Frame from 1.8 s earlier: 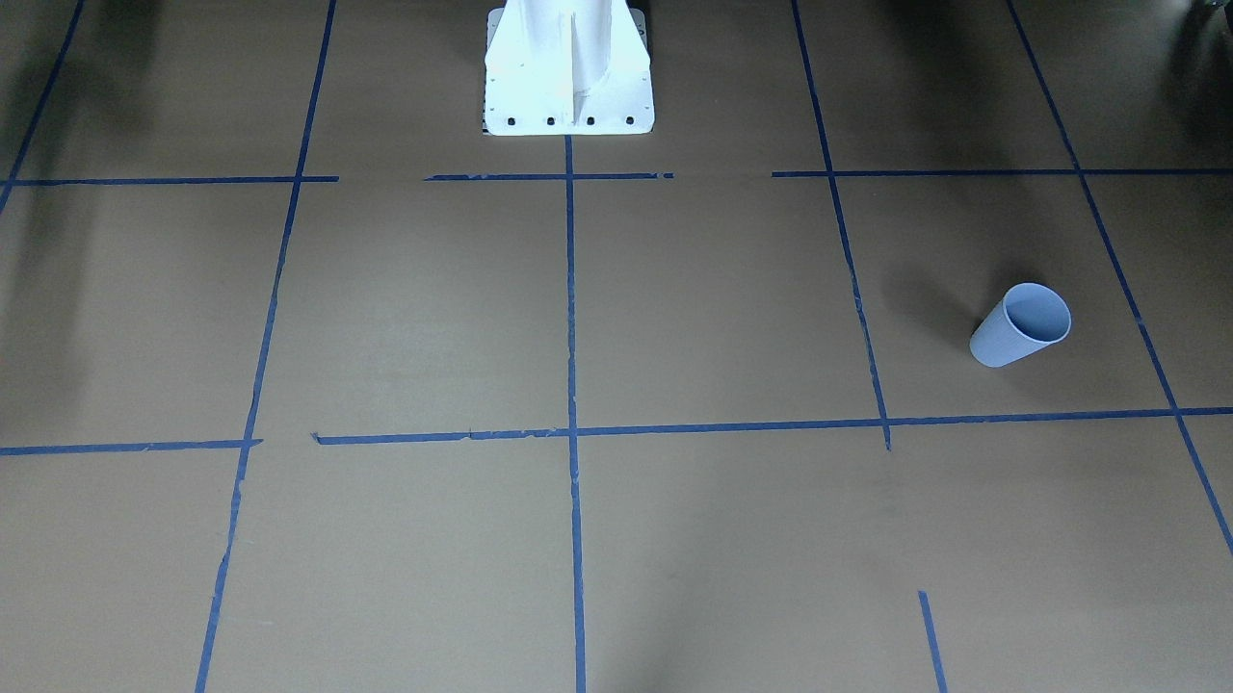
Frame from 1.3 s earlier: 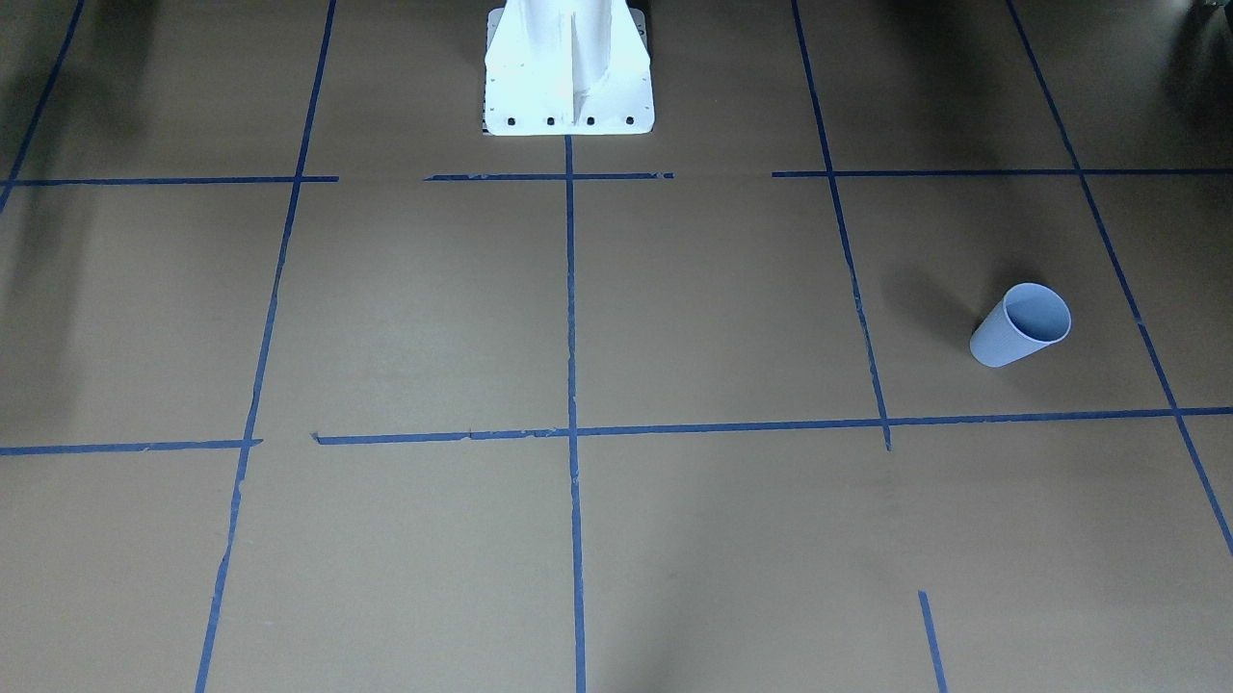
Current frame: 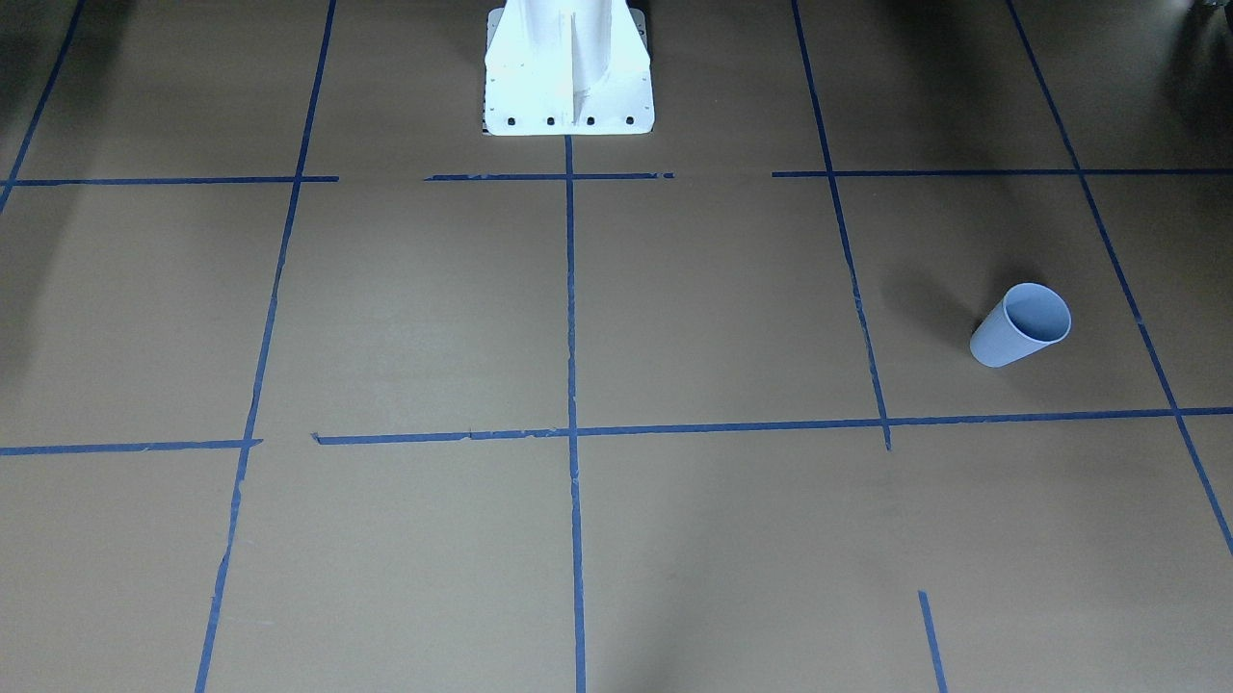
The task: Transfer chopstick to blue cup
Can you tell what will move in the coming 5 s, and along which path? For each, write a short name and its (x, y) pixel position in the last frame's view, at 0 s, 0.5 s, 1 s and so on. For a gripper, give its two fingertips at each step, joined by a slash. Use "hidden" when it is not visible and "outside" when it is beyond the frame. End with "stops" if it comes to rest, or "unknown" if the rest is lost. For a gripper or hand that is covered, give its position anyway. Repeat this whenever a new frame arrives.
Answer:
blue cup: (1019, 323) (1019, 323) (1019, 323) (1019, 323) (1019, 323) (921, 320) (800, 316) (693, 315) (617, 319) (569, 321) (569, 318)
robot's left gripper: outside outside/(1202, 228) (1165, 271)/(1099, 266) (1128, 305)/(1062, 305) (1107, 321)/(1043, 321) (1055, 327)/(1028, 326) (947, 337)/(944, 337) (674, 304)/(671, 304) (595, 309)/(591, 309) (603, 314)/(599, 314) (616, 289)/(580, 286)

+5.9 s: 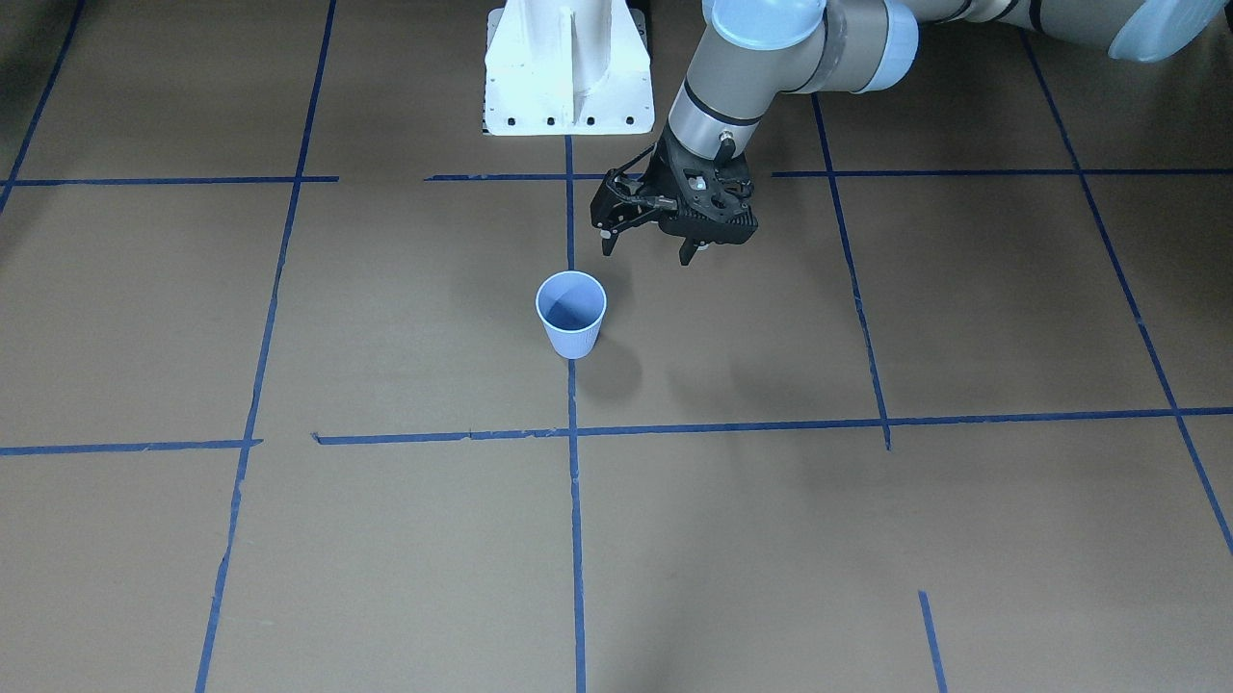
pink chopstick: hidden hidden hidden hidden hidden hidden (38, 219) (169, 223) (390, 228) (538, 238) (554, 257)
robot's left gripper: (679, 259)/(609, 250) (680, 258)/(610, 249) (682, 255)/(610, 245) (682, 253)/(611, 243) (686, 244)/(614, 233) (688, 242)/(616, 230) (707, 240)/(635, 229) (727, 250)/(654, 240) stops
robot's right gripper: outside outside outside outside outside outside outside (93, 185)/(86, 193) (453, 193)/(446, 200) (534, 222)/(526, 228) (554, 239)/(546, 243)

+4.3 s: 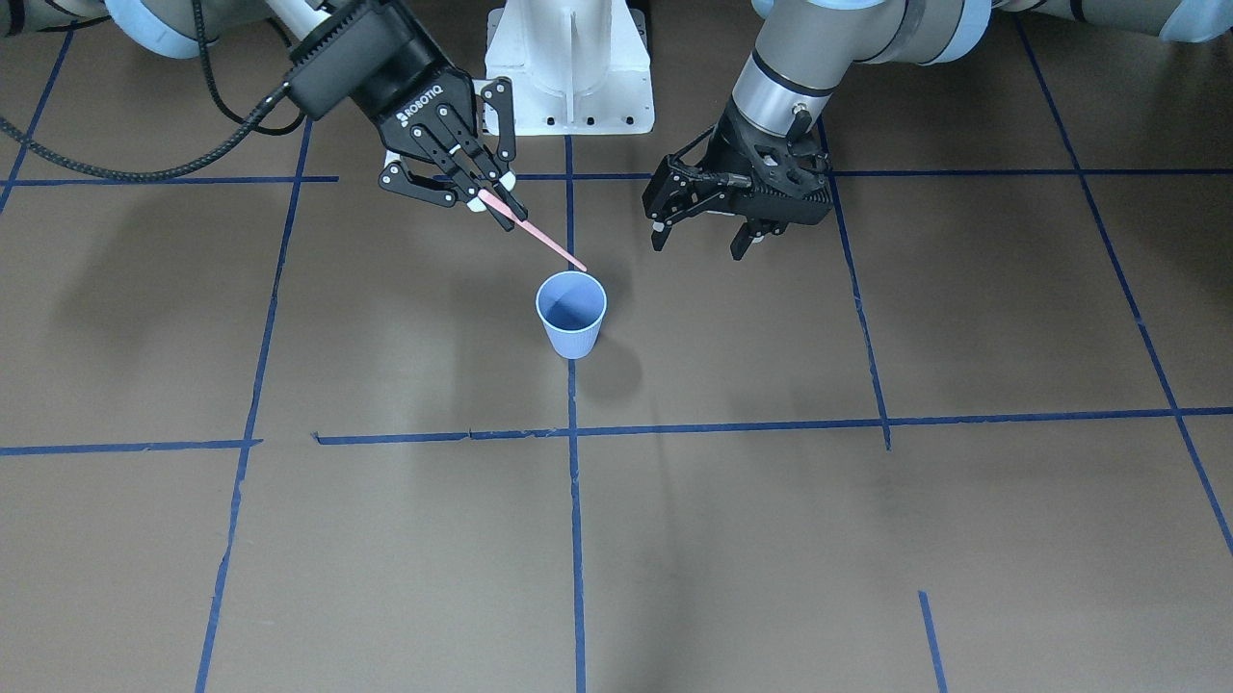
pink chopstick: (532, 231) (548, 250) (545, 265) (538, 279) (539, 294) (541, 309) stops
robot's left gripper: (731, 254)/(658, 246) (731, 255)/(659, 246) (731, 255)/(659, 247) (735, 256)/(664, 248) (843, 260)/(773, 252) (1040, 264)/(962, 251) outside/(1172, 214) outside/(1229, 205) outside outside outside
robot's right gripper: (524, 213)/(517, 218) (552, 234)/(545, 238) (547, 251)/(540, 254) (551, 241)/(515, 256) (430, 214)/(348, 239) (114, 296)/(19, 316) outside outside outside outside outside

